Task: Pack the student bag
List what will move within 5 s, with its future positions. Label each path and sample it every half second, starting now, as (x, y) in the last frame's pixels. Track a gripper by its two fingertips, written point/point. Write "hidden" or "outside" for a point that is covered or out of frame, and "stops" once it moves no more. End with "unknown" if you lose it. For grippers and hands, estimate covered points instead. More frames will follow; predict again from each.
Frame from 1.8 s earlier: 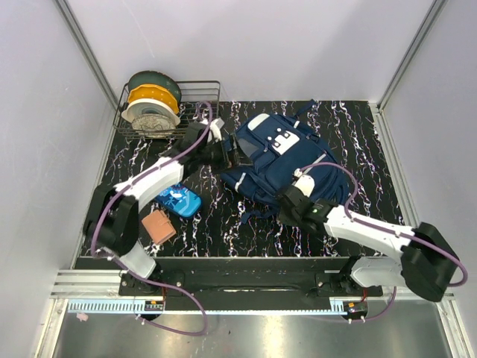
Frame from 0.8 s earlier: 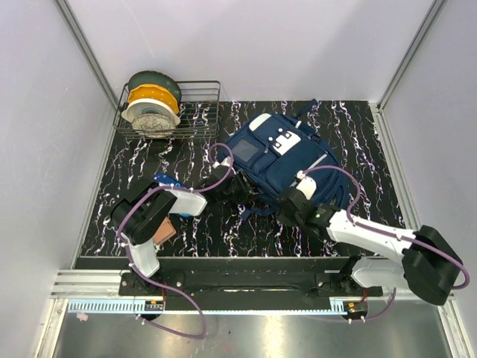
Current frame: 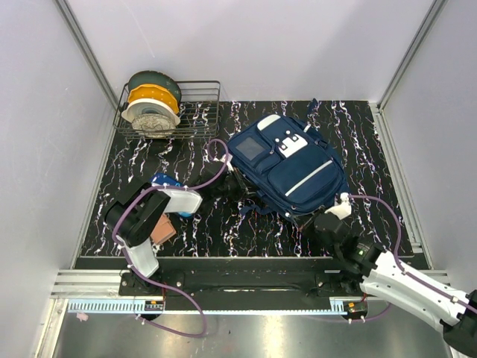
navy blue backpack: (288, 165) (280, 164) (269, 162) (272, 157) (273, 157) (272, 158) (271, 158) (270, 158) stops
left gripper: (258, 193)/(253, 186) (244, 185)/(240, 177) (233, 170)/(229, 163) (239, 172)/(235, 166) (241, 172)/(237, 166) (240, 170)/(237, 164) (239, 167)/(236, 161) (237, 164)/(234, 158) (243, 175)/(239, 168) (253, 195)/(248, 187) (259, 208)/(253, 199)
right gripper: (291, 217)/(296, 224) (286, 216)/(290, 221) (300, 215)/(303, 220) (250, 209)/(260, 216) (252, 203)/(260, 210) (261, 203)/(268, 210) (274, 207)/(279, 213) (287, 211)/(291, 217) (285, 213)/(289, 218) (273, 213)/(278, 219) (266, 213)/(271, 219)

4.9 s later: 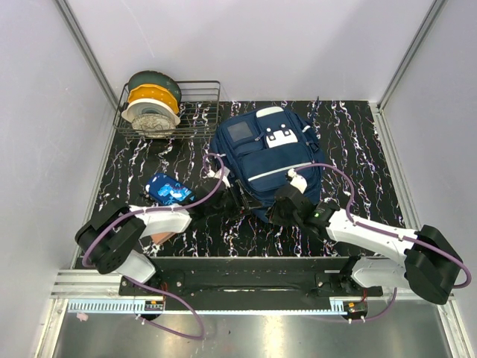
navy blue backpack: (268, 160) (268, 160) (265, 161) (263, 165) (262, 166) (263, 166) (258, 169) (256, 170) (257, 170) (258, 169) (268, 171)
left gripper: (260, 207)/(253, 198) (256, 208)/(252, 202) (237, 199)/(234, 193) (233, 188)/(227, 187) (240, 206)/(231, 205) (243, 212)/(238, 208) (223, 201)/(220, 197) (214, 196)/(210, 192) (213, 196)/(209, 191) (212, 195)/(209, 190) (218, 180)/(215, 174)
right gripper: (266, 213)/(271, 219) (268, 213)/(272, 219) (273, 213)/(277, 218) (275, 213)/(279, 218) (273, 212)/(277, 217) (272, 212)/(277, 217) (282, 209)/(285, 215) (291, 205)/(295, 211) (297, 200)/(303, 206) (303, 195)/(312, 201) (311, 194)/(320, 202)

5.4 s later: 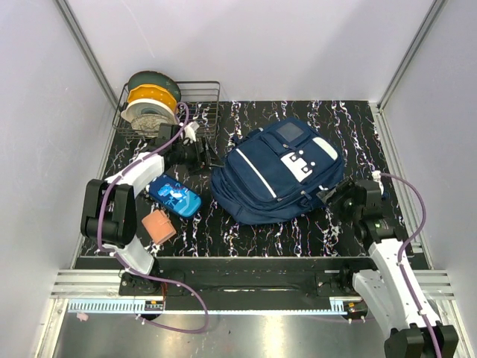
left gripper: (223, 167)/(221, 160) (233, 170)/(226, 165) (239, 177)/(230, 171) (239, 184)/(231, 179) (240, 190)/(231, 185) (243, 194)/(234, 189) (248, 196)/(238, 192) (250, 194)/(239, 192) (245, 193)/(236, 192) (238, 192)/(229, 193) (249, 195)/(238, 195)
right gripper: (317, 194)/(326, 204) (308, 184)/(320, 192) (302, 184)/(315, 192) (300, 191)/(312, 197) (298, 196)/(310, 201) (296, 195)/(306, 200) (290, 201)/(297, 203) (272, 214)/(278, 214) (259, 214)/(266, 215) (254, 204)/(262, 209) (266, 195)/(274, 202)

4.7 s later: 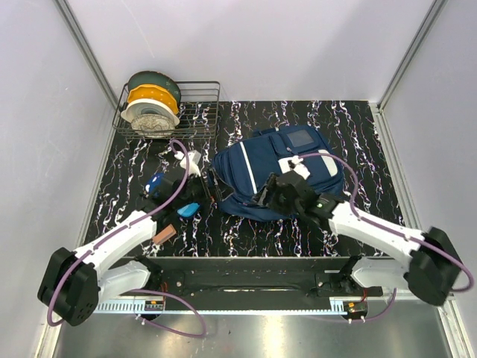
left gripper: (234, 192)/(226, 193) (256, 199)/(245, 196) (251, 210)/(247, 200) (249, 203)/(243, 196) (246, 199)/(239, 194) (243, 201)/(239, 195) (248, 202)/(243, 196) (243, 206)/(241, 201) (238, 203)/(237, 199) (238, 201)/(237, 197) (237, 196)/(236, 191)
right gripper: (252, 199)/(261, 206) (271, 192)/(279, 201) (263, 190)/(275, 202) (259, 188)/(271, 201) (258, 188)/(270, 201) (259, 188)/(269, 201) (258, 189)/(268, 201) (258, 188)/(268, 201) (251, 188)/(266, 200) (248, 187)/(257, 195) (261, 186)/(267, 192)

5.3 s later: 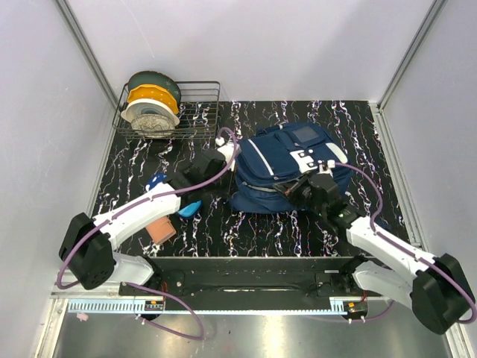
blue cartoon pencil case: (174, 195) (174, 195) (174, 195) (174, 195) (174, 195) (174, 195) (174, 195) (174, 195) (174, 195) (177, 191) (183, 184)
left gripper: (236, 191)/(236, 186) (227, 184)/(225, 179) (248, 198)/(237, 194) (254, 205)/(239, 206) (255, 201)/(242, 201) (252, 196)/(240, 196) (244, 182)/(236, 182) (223, 183)/(212, 188) (197, 191)/(181, 202) (188, 190)/(173, 202) (187, 184)/(177, 194)
right gripper: (273, 186)/(279, 191) (293, 189)/(298, 195) (292, 191)/(297, 197) (293, 190)/(298, 195) (293, 189)/(299, 194) (295, 189)/(301, 194) (298, 186)/(303, 192) (296, 184)/(301, 190) (292, 181)/(298, 187) stops

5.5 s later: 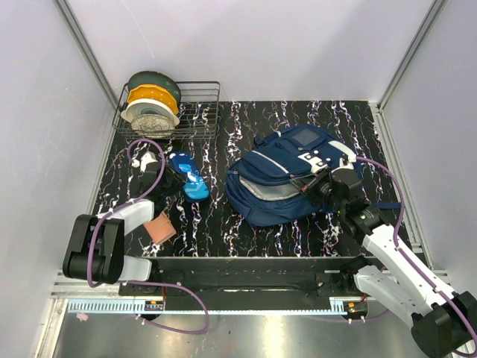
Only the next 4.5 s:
navy blue backpack: (291, 175) (291, 175) (291, 175) (291, 175) (292, 175) (289, 175) (294, 175) (300, 181) (298, 183) (296, 186)
blue cartoon pencil case: (189, 177) (213, 191) (239, 208) (241, 223) (258, 200) (269, 182) (279, 174) (288, 172) (288, 169) hidden
left gripper: (187, 179)/(181, 186) (208, 191)/(202, 195) (232, 205)/(225, 206) (235, 218)/(229, 219) (251, 193)/(245, 195) (260, 177)/(255, 180) (263, 177)/(259, 172) (270, 165)/(265, 171) (256, 177)/(240, 194) (256, 125)/(246, 131)
right gripper: (290, 179)/(295, 185) (290, 177)/(295, 183) (289, 175)/(294, 181) (289, 175)/(295, 181) (294, 175)/(299, 181) (294, 179)/(299, 185) (294, 181)/(300, 186) (295, 180)/(300, 186) (294, 177)/(299, 183) (299, 198)/(304, 204)

